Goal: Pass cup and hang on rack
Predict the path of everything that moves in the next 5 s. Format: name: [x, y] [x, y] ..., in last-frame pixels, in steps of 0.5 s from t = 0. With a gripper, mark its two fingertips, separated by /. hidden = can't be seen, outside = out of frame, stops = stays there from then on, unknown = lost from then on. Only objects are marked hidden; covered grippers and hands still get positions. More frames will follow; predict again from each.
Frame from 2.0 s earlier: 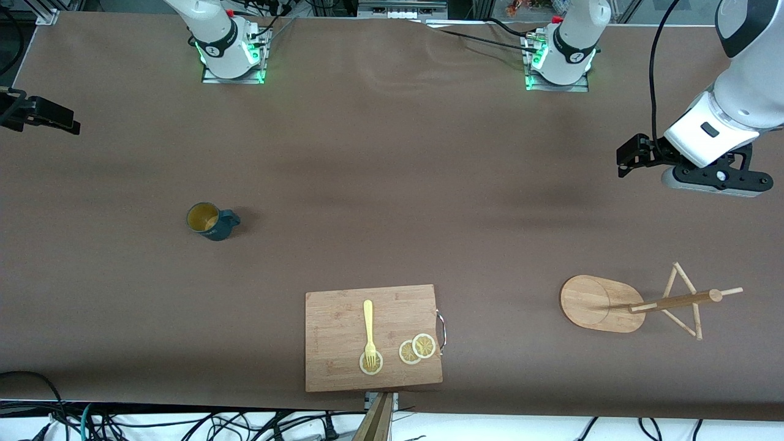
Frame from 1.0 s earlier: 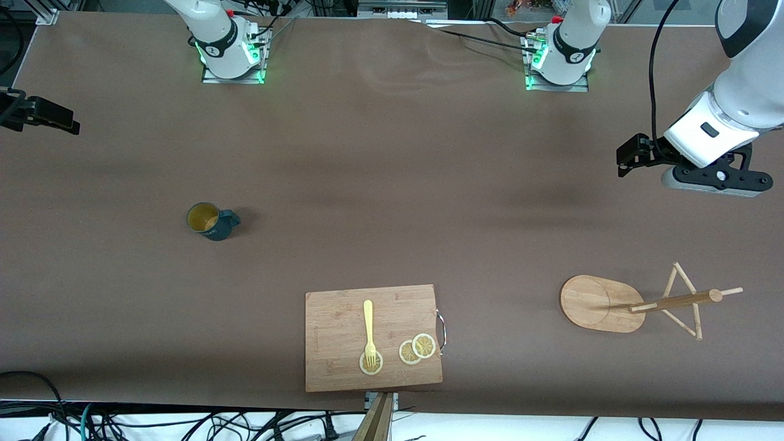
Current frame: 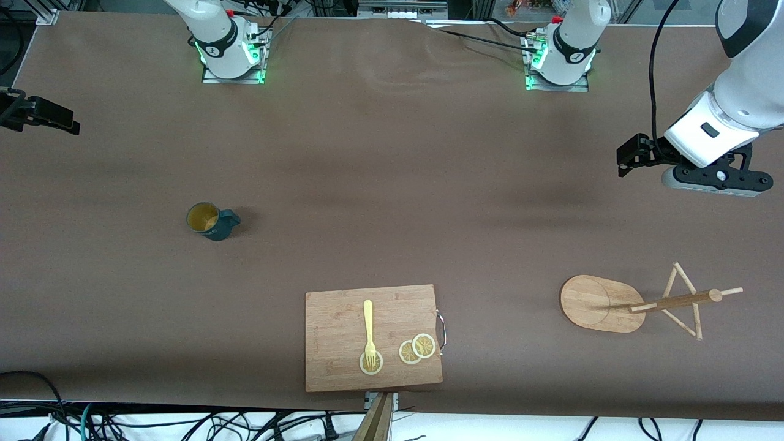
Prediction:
robot's right gripper: [24, 126]/[76, 129] [23, 127]/[75, 131] [24, 129]/[76, 133] [31, 146]/[81, 149] [50, 159]/[96, 162] [97, 182]/[135, 184] [133, 203]/[168, 205] [156, 215]/[188, 216] [168, 220]/[199, 221] [179, 221]/[201, 222] [195, 222]/[197, 222]

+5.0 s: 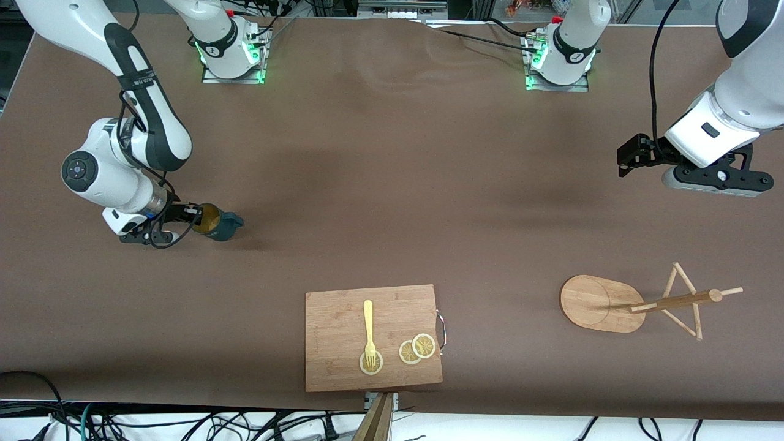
teal mug with yellow interior: [217, 223] [246, 231] [282, 238] [363, 239] [412, 227] [435, 213] [443, 209] stops
robot's left gripper: [622, 172]/[671, 178] [622, 172]/[672, 178] [626, 172]/[675, 177] [630, 172]/[680, 177] [629, 174]/[677, 178] [627, 174]/[675, 179] [621, 171]/[668, 180] [620, 167]/[666, 177] [598, 134]/[640, 148] [622, 126]/[653, 153] [647, 145]/[662, 178]
robot's right gripper: [195, 222]/[196, 222] [199, 232]/[201, 232] [261, 237]/[263, 237] [344, 235]/[345, 235] [393, 224]/[394, 224] [417, 210]/[418, 210] [426, 204]/[427, 204] [418, 202]/[438, 205] [409, 209]/[443, 214] [370, 221]/[407, 224] [319, 232]/[358, 230]

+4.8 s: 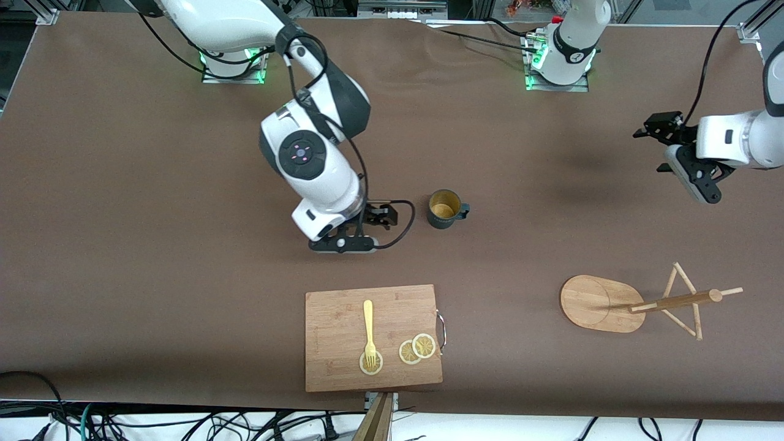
teal mug with yellow interior: [446, 208] [446, 208] [446, 208] [446, 208] [446, 208] [446, 208] [446, 208] [455, 211] [470, 215] [513, 224] [572, 236]
robot's left gripper: [638, 136]/[659, 167] [641, 150]/[650, 184] [580, 166]/[582, 200] [517, 187]/[519, 220] [476, 192]/[477, 224] [465, 196]/[467, 227] [460, 197]/[462, 223] [459, 207]/[459, 214] [471, 211]/[472, 218] [534, 201]/[534, 208] [594, 198]/[592, 204]
robot's right gripper: [347, 227]/[385, 226] [288, 236]/[327, 232] [210, 239]/[251, 233] [133, 227]/[178, 224] [60, 203]/[109, 200] [7, 171]/[63, 173] outside/[43, 150] [3, 133]/[54, 137] [6, 137]/[58, 137] stops

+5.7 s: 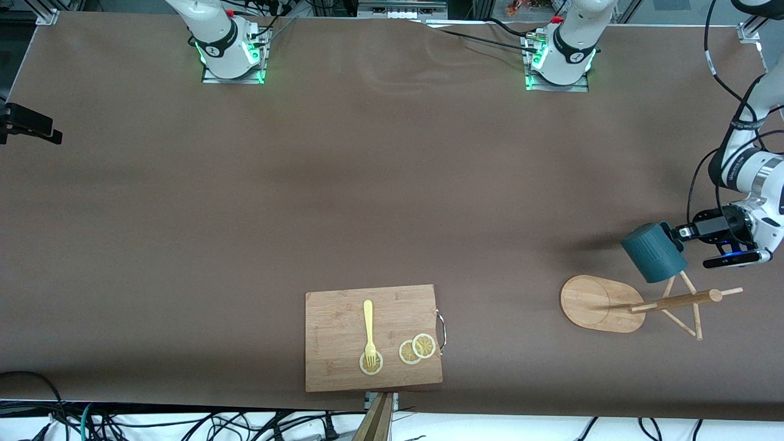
teal mug with yellow interior: [654, 252] [665, 260] [677, 267] [672, 271] stops
robot's left gripper: [668, 235]/[660, 237] [685, 248]/[676, 249] [695, 252]/[685, 252] [702, 252]/[678, 252] [706, 222]/[675, 224] [697, 200]/[696, 208] [674, 198]/[707, 213] [623, 198]/[667, 213] [612, 182]/[660, 197] [625, 167]/[672, 175] [626, 169]/[673, 176]

